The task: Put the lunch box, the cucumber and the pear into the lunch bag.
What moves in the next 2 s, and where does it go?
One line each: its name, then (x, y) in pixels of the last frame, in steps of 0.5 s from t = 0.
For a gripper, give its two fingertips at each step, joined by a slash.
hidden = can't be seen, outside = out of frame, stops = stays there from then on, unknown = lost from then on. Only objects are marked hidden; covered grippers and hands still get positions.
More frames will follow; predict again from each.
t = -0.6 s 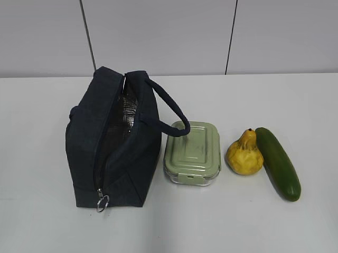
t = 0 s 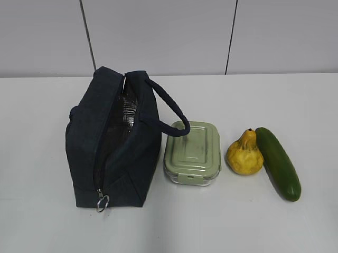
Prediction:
robot's left gripper: outside outside outside (43, 128)/(57, 129) (64, 127)/(77, 128)
robot's right gripper: outside outside outside (314, 142)/(337, 140) (294, 141)/(315, 138)

